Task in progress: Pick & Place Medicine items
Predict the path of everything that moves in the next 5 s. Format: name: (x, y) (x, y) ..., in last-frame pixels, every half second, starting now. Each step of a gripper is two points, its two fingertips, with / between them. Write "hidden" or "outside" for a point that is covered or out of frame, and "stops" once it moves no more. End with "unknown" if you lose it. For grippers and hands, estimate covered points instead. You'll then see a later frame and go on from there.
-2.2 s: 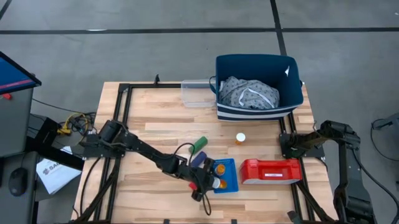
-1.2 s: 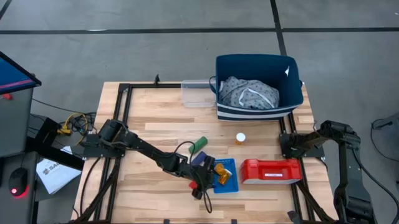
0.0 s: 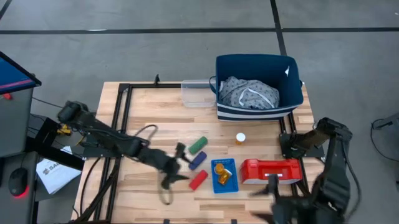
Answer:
robot's left gripper: (195, 164)/(190, 177) (158, 172)/(152, 186) (134, 180)/(131, 191) (131, 174)/(130, 185) (131, 174)/(131, 185) (131, 177)/(130, 187) stops
robot's right gripper: (250, 214)/(248, 197) (221, 148)/(226, 136) (222, 130)/(232, 123) (229, 134)/(240, 130) (231, 136)/(241, 134) (233, 136)/(243, 133) (235, 136)/(244, 132) (233, 137)/(246, 132) (235, 141)/(248, 136) stops

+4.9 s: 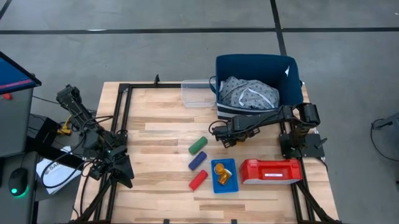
amber pill bottle with white cap: (239, 139) hidden hidden hidden hidden hidden hidden (222, 183) stops
robot's left gripper: (133, 179)/(131, 187) (133, 179)/(131, 187) (132, 179)/(131, 187) (132, 179)/(131, 187) (132, 178)/(131, 187) (133, 179)/(131, 188) (147, 170)/(146, 180) (161, 169)/(156, 183) (176, 188)/(171, 200) (190, 184)/(186, 194) (194, 184)/(190, 193)
robot's right gripper: (235, 139)/(245, 135) (236, 140)/(244, 136) (236, 143)/(244, 139) (225, 153)/(234, 148) (221, 175)/(230, 171) (218, 180)/(227, 175) (217, 178)/(225, 172) (223, 190)/(230, 183) (218, 198)/(224, 191) (213, 202)/(219, 194) (213, 203)/(219, 195)

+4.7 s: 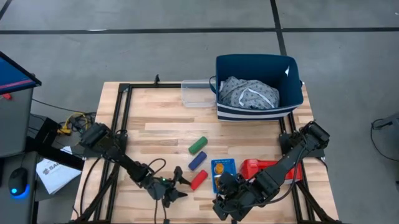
red bandage roll: (198, 180) (198, 180) (199, 179) (200, 178) (199, 178) (199, 179) (207, 178) stops
blue bandage roll: (198, 161) (198, 161) (198, 161) (198, 161) (198, 161) (198, 161) (198, 161) (198, 160) (196, 154) (194, 139) (191, 124)
robot's left gripper: (192, 184)/(188, 194) (194, 183)/(191, 191) (195, 181)/(193, 188) (194, 183)/(193, 186) (194, 185)/(194, 185) (190, 191)/(189, 193) (193, 187)/(189, 195) (198, 165)/(197, 176) (193, 156)/(195, 167) (192, 157)/(194, 163) (190, 148)/(191, 154)

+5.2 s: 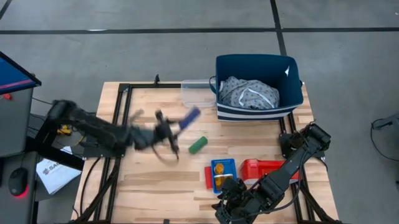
blue bandage roll: (190, 118) (184, 81) (193, 81) (198, 89) (196, 98) stops
green bandage roll: (198, 145) (198, 145) (198, 145) (198, 145) (198, 145) (198, 145) (198, 145) (199, 145) (199, 144) (199, 140) (196, 125)
robot's left gripper: (184, 120)/(187, 125) (176, 81)/(178, 84) (192, 84)/(194, 87) (193, 90)/(195, 93) (193, 86)/(196, 94) (189, 121)/(185, 129) (189, 141)/(188, 155) (196, 140)/(198, 153) (196, 139)/(198, 150) (197, 141)/(198, 146) (195, 123)/(196, 127)
robot's right gripper: (212, 207)/(217, 198) (209, 202)/(215, 195) (206, 198)/(212, 191) (207, 200)/(213, 193) (207, 200)/(213, 193) (207, 202)/(213, 195) (206, 203)/(212, 196) (205, 205)/(210, 197) stops

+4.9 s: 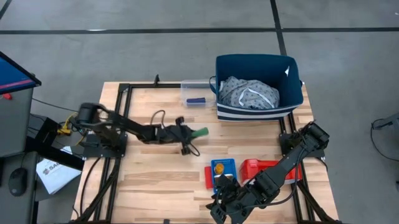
green bandage roll: (198, 133) (186, 91) (198, 86) (198, 85) (198, 87) stops
robot's left gripper: (197, 132)/(198, 136) (185, 92)/(187, 95) (195, 87)/(196, 90) (192, 80)/(196, 86) (196, 95)/(198, 104) (192, 146)/(187, 156) (200, 156)/(193, 166) (207, 162)/(200, 171) (207, 166)/(201, 173) (207, 167)/(204, 170) (205, 168)/(205, 169)
robot's right gripper: (206, 207)/(211, 199) (206, 206)/(211, 198) (202, 200)/(208, 192) (202, 199)/(207, 192) (202, 199)/(208, 191) (204, 200)/(209, 193) stops

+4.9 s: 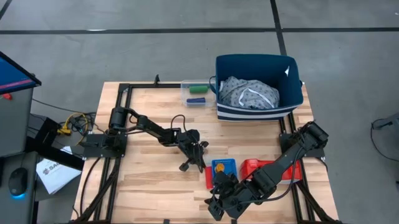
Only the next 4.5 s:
red bandage roll: (209, 177) (205, 178) (203, 179) (204, 179) (204, 179) (204, 179) (203, 179) (202, 178) (200, 177) (195, 170)
robot's left gripper: (205, 168)/(205, 168) (199, 170)/(199, 170) (191, 163)/(188, 167) (199, 174)/(189, 183) (207, 178)/(198, 185) (209, 175)/(199, 183) (207, 175)/(199, 181) (204, 177)/(199, 181) (201, 179)/(200, 179) (195, 170)/(195, 170)

